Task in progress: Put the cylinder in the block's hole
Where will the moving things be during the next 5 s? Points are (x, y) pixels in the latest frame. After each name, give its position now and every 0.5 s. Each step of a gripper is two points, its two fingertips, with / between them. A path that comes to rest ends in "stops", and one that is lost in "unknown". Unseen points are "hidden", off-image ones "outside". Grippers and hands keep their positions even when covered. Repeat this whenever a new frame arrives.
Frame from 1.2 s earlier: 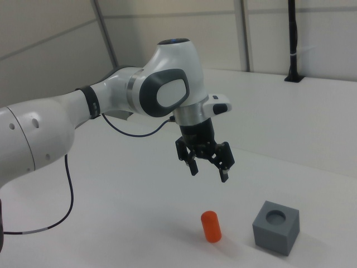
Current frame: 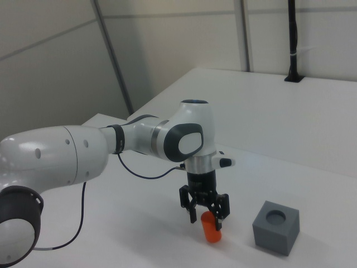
orange cylinder: (211, 227) (225, 212) (243, 201) (278, 202) (274, 206) (271, 210) stops
gripper: (219, 229)/(195, 222) (217, 217)/(203, 212) (249, 204)/(234, 196) (283, 206)/(267, 196) (279, 211)/(264, 202) (274, 214)/(259, 205) (275, 215)/(255, 203) (273, 189)/(244, 174) (248, 174)/(219, 163) (223, 170)/(195, 162) (222, 171)/(194, 163)

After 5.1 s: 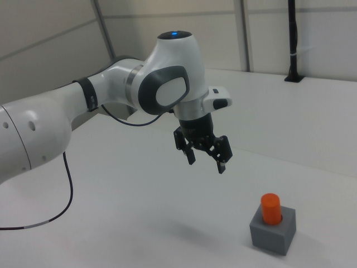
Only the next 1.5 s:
gripper: (222, 171)/(194, 163) (225, 174)/(198, 166) (228, 177)/(200, 169) (228, 178)/(200, 170)

